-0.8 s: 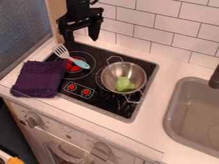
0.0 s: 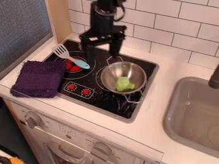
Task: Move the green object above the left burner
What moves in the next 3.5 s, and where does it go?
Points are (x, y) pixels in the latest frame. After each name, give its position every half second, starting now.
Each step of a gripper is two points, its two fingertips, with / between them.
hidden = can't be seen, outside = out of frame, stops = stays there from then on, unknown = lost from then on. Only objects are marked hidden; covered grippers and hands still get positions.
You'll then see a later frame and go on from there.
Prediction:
green toy broccoli: (124, 84) (124, 84) (127, 85) (126, 82) (122, 71) (109, 47) (102, 48) (99, 52)
black robot gripper: (89, 62)/(114, 58) (110, 83)/(135, 78) (116, 91)/(140, 89) (116, 89)/(139, 86) (112, 78)/(133, 74) (100, 55)/(120, 50) (93, 55)/(112, 50) (88, 58)/(110, 52)

